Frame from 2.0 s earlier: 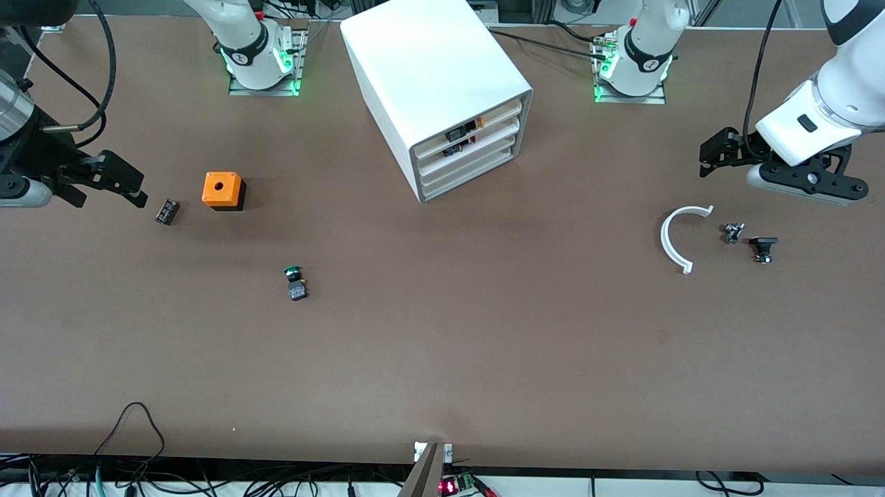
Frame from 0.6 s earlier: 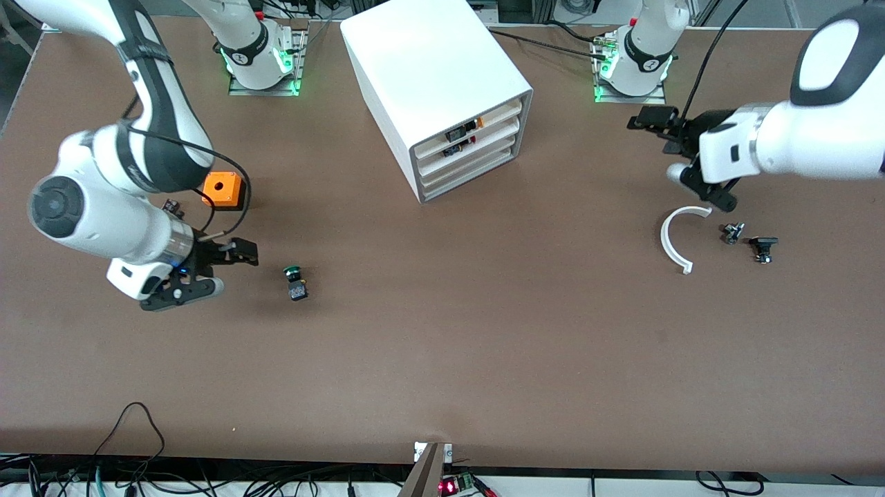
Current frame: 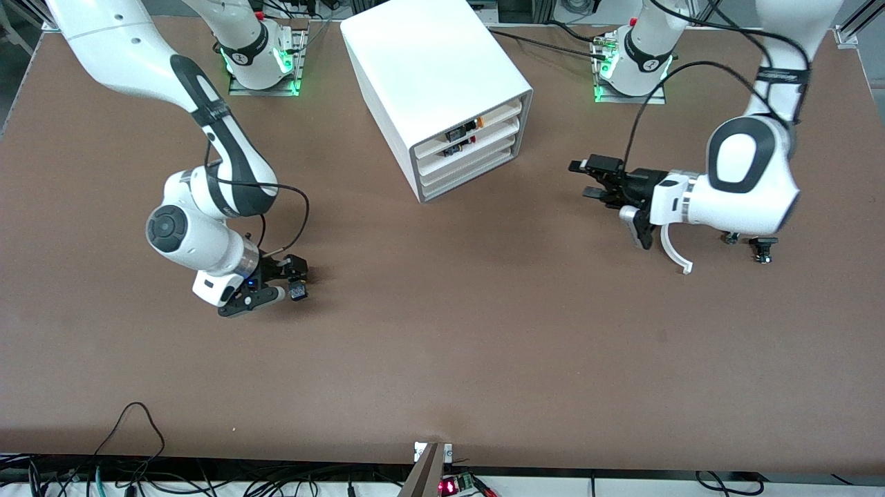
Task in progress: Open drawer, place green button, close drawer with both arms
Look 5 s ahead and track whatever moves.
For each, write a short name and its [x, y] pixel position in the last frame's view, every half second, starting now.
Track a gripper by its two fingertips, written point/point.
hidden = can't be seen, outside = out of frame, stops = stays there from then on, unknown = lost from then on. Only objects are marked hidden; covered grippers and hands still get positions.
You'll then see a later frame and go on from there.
green push button: [296, 283] [296, 283] [296, 283] [296, 282] [274, 271] [280, 264] [349, 250] [433, 234] [471, 221] [478, 224] [485, 228]
white drawer: [451, 134] [451, 134] [451, 134] [451, 134] [451, 134] [466, 160] [482, 187] stops
robot's left gripper: [570, 167]/[582, 190] [535, 159]/[538, 181] [506, 155]/[508, 170] [494, 145]/[495, 158] [486, 147]/[486, 150] [505, 185]/[506, 188] [521, 212]/[522, 216] [539, 226]/[544, 242] [582, 225]/[602, 242] [606, 211]/[646, 221] [618, 215]/[665, 223]
robot's right gripper: [267, 290]/[302, 278] [281, 296]/[314, 285] [293, 295]/[307, 290] [289, 298]/[304, 293] [268, 285]/[284, 283] [262, 274]/[279, 280] [333, 255]/[348, 266] [414, 236]/[427, 248] [457, 221]/[467, 233] [480, 223]/[488, 236] [480, 228]/[498, 255]

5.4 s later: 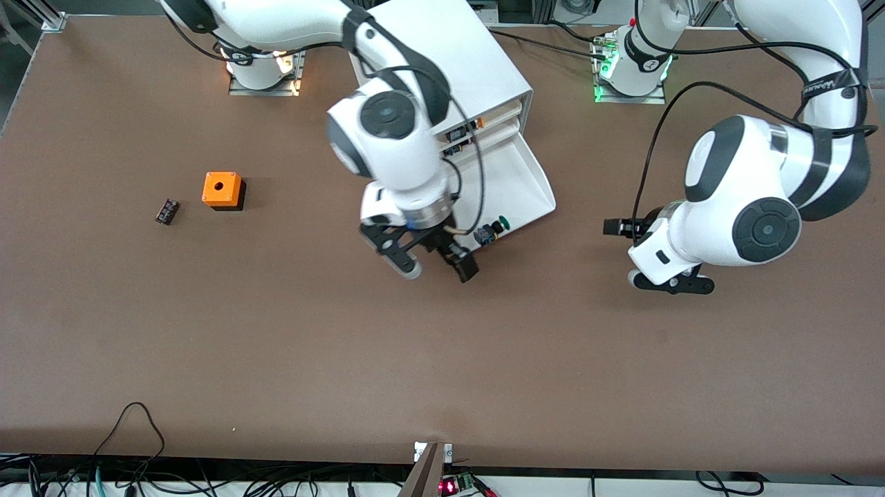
green push button: [491, 231] [490, 231] [490, 231] [489, 229] [474, 204] [462, 182] [457, 170] stops
white drawer: [485, 191] [485, 191] [485, 191] [485, 189] [470, 166] [457, 145] [451, 135] stops
robot's left gripper: [611, 229]/[657, 232] [549, 260]/[587, 250] [505, 259]/[536, 245] [488, 248]/[519, 234] [474, 229]/[506, 217] [462, 201]/[494, 191] [456, 188]/[489, 178] [458, 185]/[491, 175] [490, 197]/[529, 190] [575, 216]/[620, 224] [658, 201]/[711, 210]
robot's right gripper: [431, 251]/[463, 278] [302, 281]/[343, 296] [196, 282]/[241, 281] [125, 226]/[178, 218] [97, 180]/[158, 173] [94, 166]/[152, 159] [86, 176]/[144, 169] [81, 193]/[140, 186] stops

